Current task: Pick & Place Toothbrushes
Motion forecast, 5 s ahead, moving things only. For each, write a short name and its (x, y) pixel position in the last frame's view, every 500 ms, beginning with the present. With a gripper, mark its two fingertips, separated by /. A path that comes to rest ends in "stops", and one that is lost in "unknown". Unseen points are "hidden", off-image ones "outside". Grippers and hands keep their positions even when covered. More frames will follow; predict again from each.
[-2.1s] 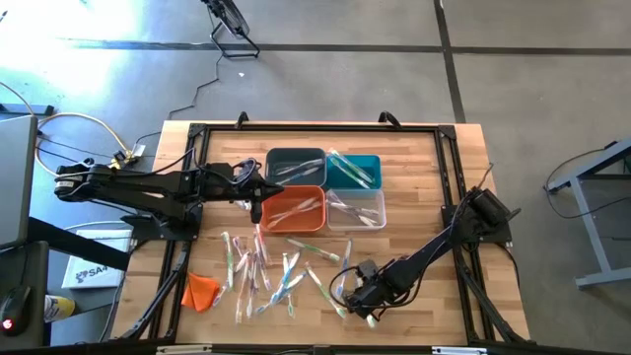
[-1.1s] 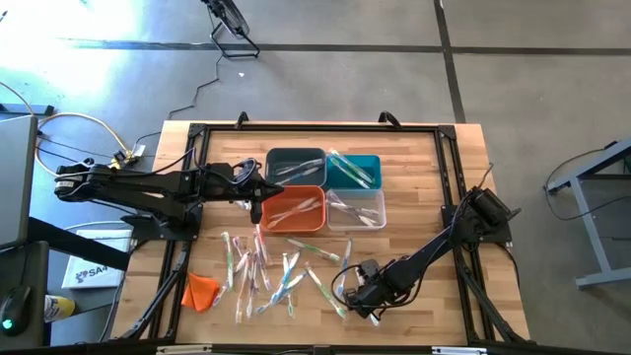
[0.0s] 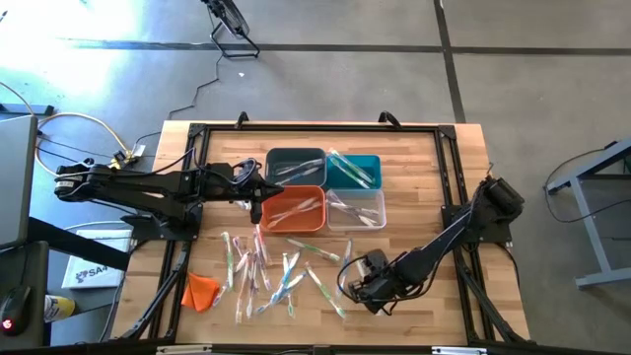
green wrapped toothbrush: (369, 283) (363, 264) (359, 218) (356, 201) (352, 185) (349, 169) stops
robot's right gripper: (368, 286)/(368, 286) (367, 268)/(367, 268) (362, 225)/(362, 225) (363, 177)/(363, 176) (359, 158)/(359, 158) (352, 167)/(352, 167) (355, 167)/(355, 167) (355, 167)/(355, 166) (354, 166)/(358, 162) (345, 177)/(348, 175) (325, 183)/(326, 181)

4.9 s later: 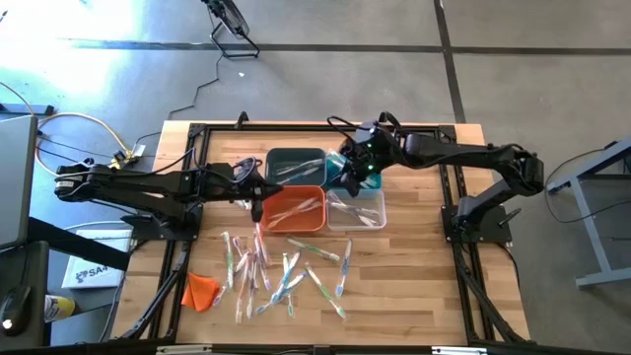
robot's right gripper: (330, 184)/(331, 182) (314, 184)/(315, 181) (316, 206)/(316, 206) (339, 223)/(339, 223) (336, 227)/(336, 227) (336, 244)/(336, 244) (337, 277)/(337, 277) (344, 274)/(347, 274) (340, 279)/(349, 278) (341, 282)/(348, 282) (348, 286)/(349, 286)

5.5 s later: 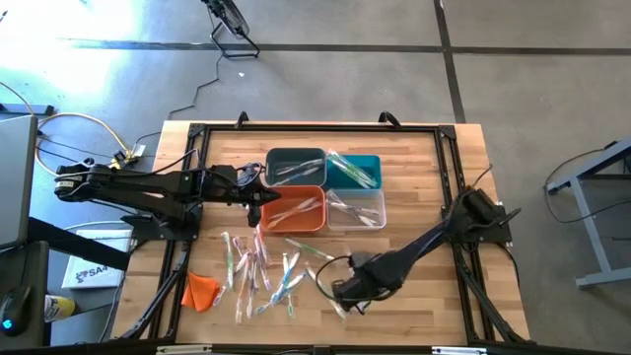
blue wrapped toothbrush: (351, 277) (347, 248) (340, 208) (329, 179) (319, 151) (312, 139) (309, 141) (307, 146) (306, 148) stops
robot's left gripper: (281, 196)/(281, 196) (282, 195)/(282, 195) (285, 182)/(285, 182) (289, 157)/(289, 157) (291, 139)/(291, 139) (290, 133)/(290, 136) (289, 131)/(290, 137) (297, 131)/(298, 139) (304, 135)/(303, 143) (306, 136)/(305, 144) (306, 140)/(305, 141)
robot's right gripper: (359, 290)/(360, 290) (351, 262)/(352, 262) (348, 222)/(348, 222) (332, 183)/(332, 183) (323, 157)/(324, 157) (319, 152)/(319, 152) (315, 155)/(315, 155) (314, 157)/(314, 156) stops

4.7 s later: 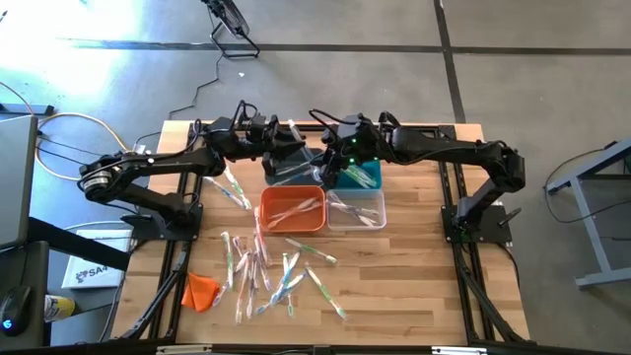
blue wrapped toothbrush: (305, 151) (305, 152) (306, 153) (305, 154) (298, 151) (292, 149) (292, 156) (291, 163) (293, 167) (295, 171) (297, 172)
robot's left gripper: (306, 138)/(305, 143) (306, 140)/(305, 141) (306, 141)/(306, 142) (307, 145)/(307, 147) (300, 136)/(301, 137) (299, 142)/(300, 143) (300, 151)/(301, 152) (297, 157)/(297, 158) (296, 155)/(299, 160) (303, 159)/(305, 165) (304, 158)/(307, 164)
robot's right gripper: (312, 161)/(312, 161) (312, 161)/(312, 160) (311, 165)/(314, 159) (344, 163)/(347, 155) (371, 142)/(376, 135) (370, 141)/(376, 134) (364, 145)/(370, 139) (360, 149)/(366, 143) stops

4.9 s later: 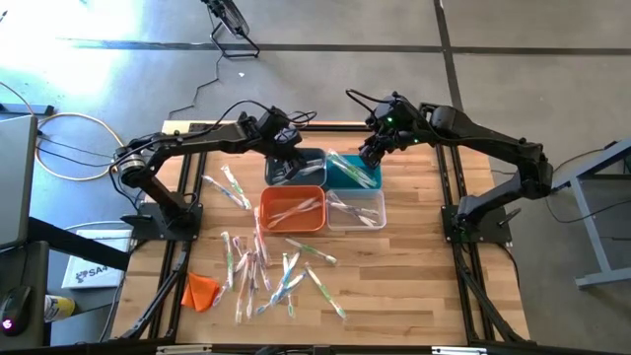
robot's left gripper: (304, 157)/(307, 164) (304, 158)/(306, 162) (289, 155)/(289, 156) (256, 162)/(256, 162) (250, 172)/(250, 172) (250, 182)/(250, 182) stops
robot's right gripper: (360, 149)/(366, 143) (360, 149)/(366, 143) (360, 149)/(365, 143) (348, 156)/(353, 149) (330, 173)/(335, 166) (310, 213)/(314, 205) (311, 260)/(316, 251) (314, 254)/(319, 246) (314, 256)/(320, 248) (317, 260)/(322, 252) (318, 263)/(323, 256)

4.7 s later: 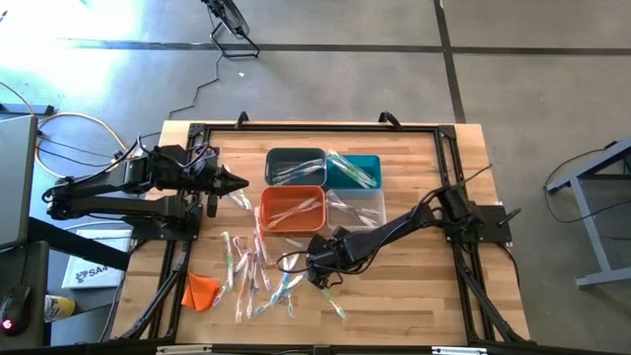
green wrapped toothbrush: (311, 250) (311, 251) (315, 256) (316, 254) (313, 240) (321, 209) (338, 186) (342, 176) (345, 166) (349, 168) (351, 171)
robot's right gripper: (318, 262)/(323, 254) (319, 264)/(323, 258) (327, 267)/(327, 267) (325, 262)/(325, 262) (324, 255)/(324, 255) (335, 224)/(335, 224) (353, 201)/(353, 201) (357, 185)/(357, 185) (360, 171)/(360, 171) (376, 179)/(376, 179) (374, 176)/(374, 176)

